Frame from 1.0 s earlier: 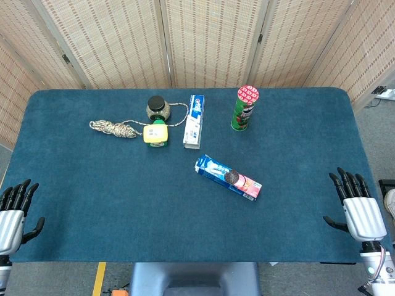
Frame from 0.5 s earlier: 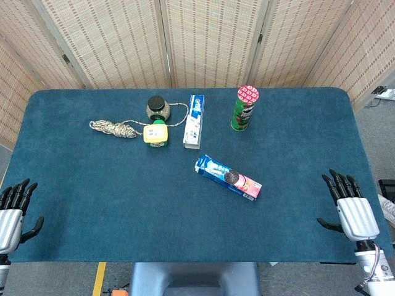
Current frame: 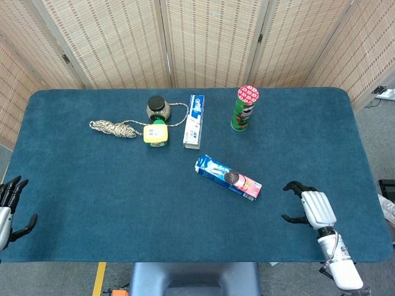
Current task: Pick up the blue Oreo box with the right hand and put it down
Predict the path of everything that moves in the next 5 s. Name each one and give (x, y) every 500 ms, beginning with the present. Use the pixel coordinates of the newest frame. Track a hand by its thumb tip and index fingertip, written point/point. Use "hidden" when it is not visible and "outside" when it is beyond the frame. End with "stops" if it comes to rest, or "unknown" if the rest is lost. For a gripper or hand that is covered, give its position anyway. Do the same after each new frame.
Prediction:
blue and pink Oreo box: (228, 178) (228, 178) (228, 178) (228, 178) (231, 177) (244, 175) (269, 173) (288, 172) (305, 171) (280, 178) (252, 181)
left robot hand: (35, 215)/(28, 180) (30, 217)/(20, 181) (32, 219)/(25, 182) (35, 222)/(28, 186) (36, 224)/(29, 187) (36, 223)/(31, 186) (38, 221)/(33, 185) (43, 221)/(40, 184) (45, 220)/(44, 184) stops
right robot hand: (282, 215)/(284, 189) (270, 209)/(275, 184) (258, 202)/(264, 180) (253, 200)/(257, 180) (253, 201)/(257, 181) (268, 194)/(271, 175) (290, 187)/(291, 166) (308, 183)/(307, 161) (325, 186)/(324, 161) (306, 193)/(306, 168) (278, 194)/(278, 172)

